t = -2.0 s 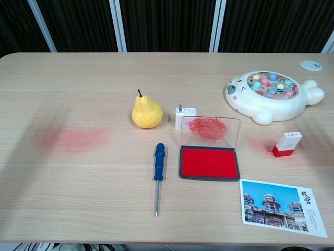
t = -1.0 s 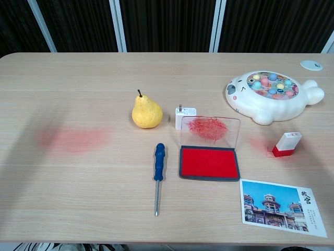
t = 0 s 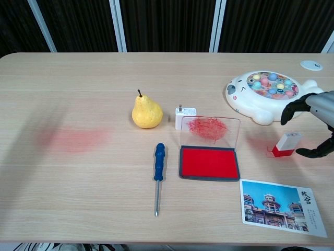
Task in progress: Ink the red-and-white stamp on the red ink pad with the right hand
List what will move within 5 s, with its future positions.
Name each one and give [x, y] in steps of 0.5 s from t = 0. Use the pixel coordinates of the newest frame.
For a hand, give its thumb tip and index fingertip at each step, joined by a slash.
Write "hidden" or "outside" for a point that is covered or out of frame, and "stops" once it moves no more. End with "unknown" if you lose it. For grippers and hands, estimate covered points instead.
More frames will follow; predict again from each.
red-and-white stamp: [287, 144] [287, 144] [287, 144] [287, 145] [286, 143] [278, 138] [239, 145] [208, 154] [199, 156] [195, 156] [194, 155]
right robot hand: [297, 151]/[283, 123] [293, 151]/[282, 130] [290, 150]/[282, 138] [290, 149]/[283, 139] [287, 145]/[282, 137] [280, 140]/[274, 131] [241, 148]/[234, 137] [208, 158]/[202, 146] [199, 160]/[194, 147] [194, 159]/[189, 145] [193, 158]/[188, 144]

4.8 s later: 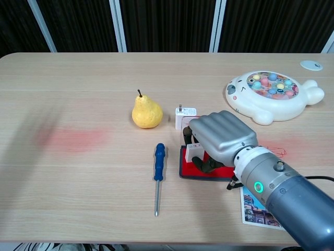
red-and-white stamp: [195, 156] [192, 152] [193, 152] [195, 151] [207, 146] [246, 131] [276, 137] [270, 141] [272, 142] [273, 142] [274, 143]
right robot hand: [194, 159]/[189, 146] [191, 155]/[186, 141] [193, 154]/[188, 141] [194, 154]/[190, 141] [206, 149]/[201, 136] [247, 135]/[243, 123] [277, 139]/[273, 128] [270, 143]/[267, 133] [272, 144]/[268, 133] [273, 145]/[269, 134] [274, 148]/[269, 136]

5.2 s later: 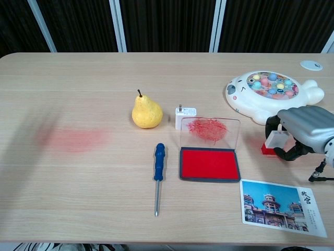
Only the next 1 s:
right robot hand: [275, 150]/[269, 137] [277, 154]/[265, 125] [309, 146]/[290, 94]

